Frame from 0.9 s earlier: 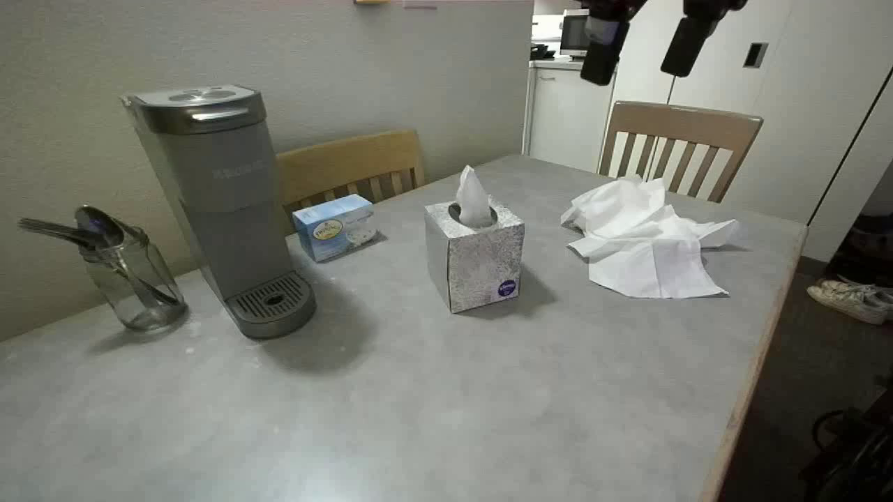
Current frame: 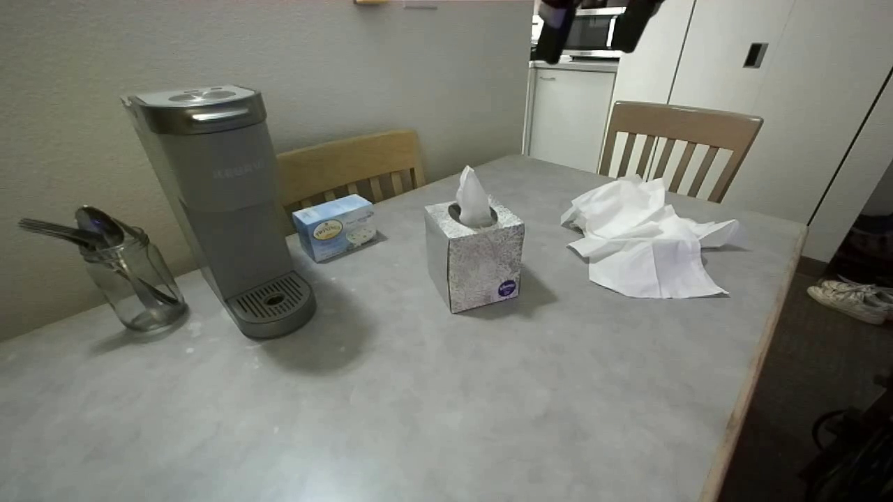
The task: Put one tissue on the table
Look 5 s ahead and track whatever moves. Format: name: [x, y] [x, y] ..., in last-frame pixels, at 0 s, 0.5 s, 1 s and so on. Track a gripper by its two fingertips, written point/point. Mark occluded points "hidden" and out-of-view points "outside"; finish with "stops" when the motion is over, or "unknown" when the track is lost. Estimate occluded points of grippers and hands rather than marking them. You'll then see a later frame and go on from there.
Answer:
gripper: [614, 44]/[547, 55] [537, 43]/[475, 59] [504, 68]/[450, 93] [492, 85]/[440, 112] [494, 102]/[441, 128] [509, 149]/[461, 173] [482, 145]/[432, 165] [466, 141]/[411, 158] [502, 151]/[446, 175] [500, 162]/[440, 183] [494, 183]/[443, 202]

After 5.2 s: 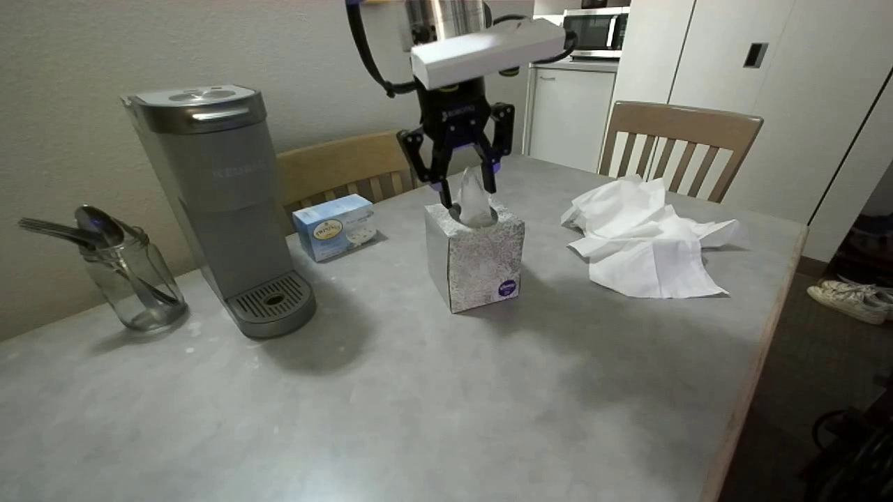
white tissue: [473, 199] [472, 202] [468, 186] [464, 147] [472, 104] [523, 110] [575, 116] [604, 133] [608, 162] [611, 188] [604, 188]
gripper: [488, 189]/[448, 204] [468, 191]/[460, 194] [469, 159]/[468, 159] [472, 94]/[471, 95] [476, 10]/[475, 10] outside [607, 31]/[607, 31] [637, 107]/[636, 107] [601, 163]/[600, 163] [635, 183]/[634, 183] [653, 192]/[638, 195]

